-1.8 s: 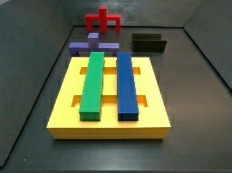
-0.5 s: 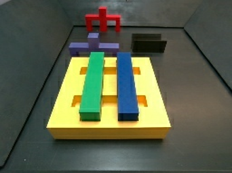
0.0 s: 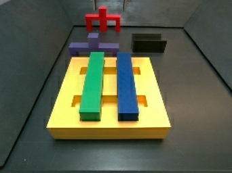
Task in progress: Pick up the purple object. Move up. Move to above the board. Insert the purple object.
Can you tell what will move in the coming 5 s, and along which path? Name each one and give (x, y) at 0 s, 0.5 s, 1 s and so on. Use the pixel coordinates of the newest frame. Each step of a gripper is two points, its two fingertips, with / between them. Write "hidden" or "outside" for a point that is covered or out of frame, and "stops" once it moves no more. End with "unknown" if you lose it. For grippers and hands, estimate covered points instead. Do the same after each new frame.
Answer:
robot gripper: (95, 10)/(124, 12) (91, 18)/(122, 19) (88, 27)/(119, 29) (84, 30)/(115, 33) (81, 35)/(110, 37) (78, 39)/(107, 41) (77, 41)/(105, 43) (78, 43)/(106, 45) (78, 42)/(107, 44) (78, 42)/(107, 44) (81, 42)/(104, 43)

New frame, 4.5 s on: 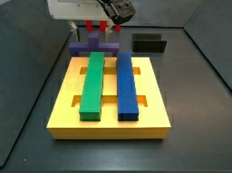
purple three-legged block: (94, 48) (94, 48) (93, 48) (93, 48) (94, 48) (94, 38) (93, 16) (99, 2) (108, 5) (106, 24) (105, 50)
robot gripper: (78, 42)/(107, 44) (81, 42)/(104, 43) (84, 42)/(101, 43) (86, 42)/(98, 42) (87, 42)/(99, 42) (86, 30)/(99, 29) outside outside outside outside (90, 35)/(118, 35)

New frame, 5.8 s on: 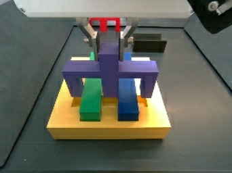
purple three-legged block: (110, 72) (110, 72) (108, 72) (107, 72) (111, 74) (108, 74) (104, 72) (105, 73) (108, 72) (109, 73) (106, 75)
robot gripper: (97, 61)/(121, 61) (96, 61)/(121, 61) (94, 61)/(119, 61) (94, 61)/(118, 61) (98, 63)/(122, 62) (95, 63)/(120, 62) (90, 61)/(115, 60) (91, 62)/(115, 61) (94, 62)/(119, 61) (96, 62)/(121, 62) (93, 64)/(117, 64)

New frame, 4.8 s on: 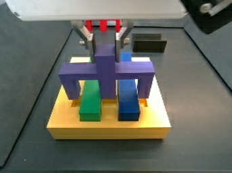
purple three-legged block: (107, 74) (105, 76) (106, 80) (108, 83) (109, 84) (109, 84) (110, 84) (111, 83) (110, 82) (110, 83) (110, 84)
robot gripper: (93, 63)/(118, 62) (92, 66)/(116, 65) (94, 70)/(116, 70) (97, 74)/(120, 74) (97, 75)/(120, 75) (98, 75)/(120, 75) (98, 75)/(121, 76) (99, 74)/(122, 74) (99, 73)/(122, 73) (99, 74)/(121, 74) (99, 75)/(121, 75)

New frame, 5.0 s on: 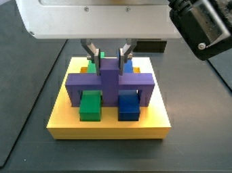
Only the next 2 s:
purple three-legged block: (110, 84) (109, 83) (108, 84) (108, 87) (108, 90)
robot gripper: (99, 75)/(121, 75) (98, 74)/(121, 74) (96, 75)/(119, 75) (97, 80)/(119, 80) (98, 83)/(119, 83)

